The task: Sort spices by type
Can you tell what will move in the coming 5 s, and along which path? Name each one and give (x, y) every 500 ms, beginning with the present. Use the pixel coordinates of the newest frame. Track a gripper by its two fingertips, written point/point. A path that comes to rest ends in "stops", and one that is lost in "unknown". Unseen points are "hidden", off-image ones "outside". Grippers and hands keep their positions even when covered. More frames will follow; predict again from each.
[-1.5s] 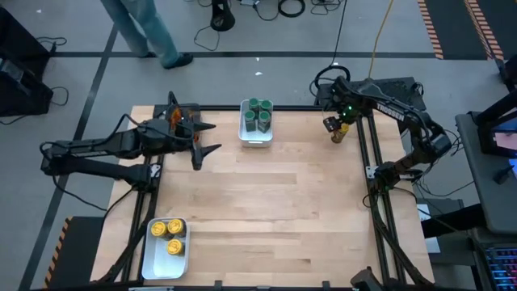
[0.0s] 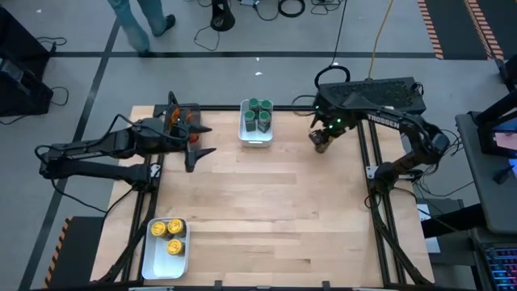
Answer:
yellow-lidded spice jar: (324, 143) (281, 161) (239, 179) (236, 185) (243, 187) stops
robot's left gripper: (213, 130)/(217, 148) (209, 139)/(210, 158) (203, 154)/(201, 173) (200, 158)/(198, 176) (203, 158)/(203, 175) (206, 158)/(206, 174) (206, 158)/(207, 174) (227, 167)/(227, 183) (242, 174)/(242, 191) (245, 173)/(246, 189) (248, 175)/(249, 191)
robot's right gripper: (322, 142)/(330, 137) (284, 162)/(292, 157) (230, 177)/(237, 168) (237, 182)/(242, 173) (242, 186)/(245, 176) (240, 189)/(243, 176) (240, 186)/(243, 172) (248, 166)/(251, 151) (273, 153)/(277, 137) (298, 148)/(304, 134) (300, 146)/(306, 132)

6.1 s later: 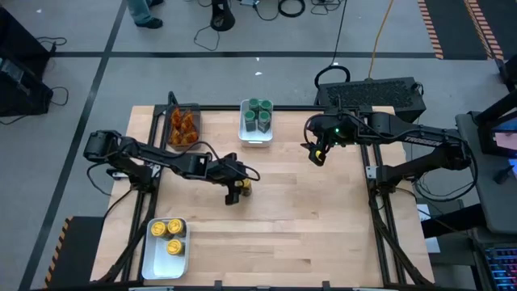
yellow-lidded spice jar: (245, 187) (212, 202) (179, 220) (156, 240) (150, 249) (152, 253) (154, 256) (155, 256) (156, 254) stops
robot's left gripper: (248, 177)/(249, 189) (235, 179)/(234, 192) (187, 213)/(178, 227) (162, 235)/(148, 248) (158, 252)/(143, 263) (161, 254)/(146, 265) (164, 258)/(149, 268) (170, 249)/(157, 259) (163, 250)/(148, 257) stops
robot's right gripper: (301, 144)/(307, 130) (302, 144)/(308, 130) (289, 146)/(298, 136) (277, 166)/(286, 156) (272, 173)/(281, 164) stops

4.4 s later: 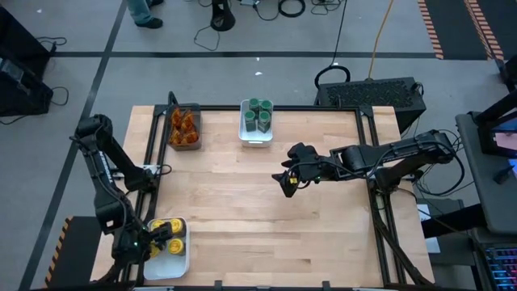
robot's left gripper: (162, 250)/(147, 256) (164, 250)/(148, 256) (164, 248)/(148, 254) (160, 253)/(143, 260) (158, 262)/(144, 265) (151, 268)/(150, 268) (148, 270)/(148, 270) (146, 268)/(146, 268) (138, 268)/(138, 268) (140, 270)/(140, 270) (148, 274)/(147, 274)

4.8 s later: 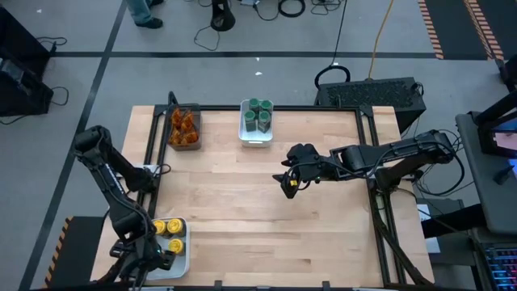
yellow-lidded spice jar: (160, 254) hidden hidden hidden (162, 242) stops
robot's left gripper: (143, 271)/(143, 271) (152, 274)/(152, 274) (156, 268)/(156, 268) (158, 259)/(158, 259) (151, 256)/(151, 256) (194, 219)/(193, 219) (217, 161)/(217, 162) (191, 134)/(192, 135) (194, 140)/(194, 141) (199, 147)/(199, 148) (205, 158)/(205, 158)
robot's right gripper: (273, 175)/(282, 164) (275, 176)/(284, 164) (275, 176)/(284, 164) (276, 176)/(284, 164) (275, 176)/(284, 164) (268, 181)/(274, 167) (261, 167)/(265, 152) (283, 144)/(284, 136) (292, 138)/(292, 138) (295, 143)/(295, 143) (297, 147)/(297, 147)

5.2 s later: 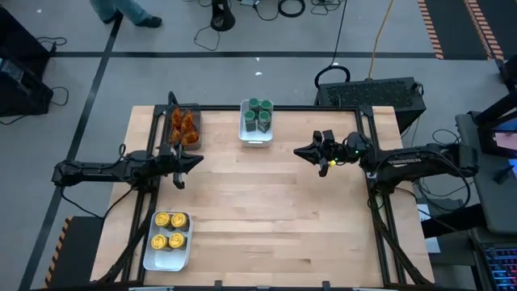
robot's right gripper: (294, 150)/(294, 150) (304, 152)/(304, 152) (315, 153)/(315, 153) (318, 153)/(318, 153) (320, 155)/(320, 155) (321, 156)/(321, 156) stops

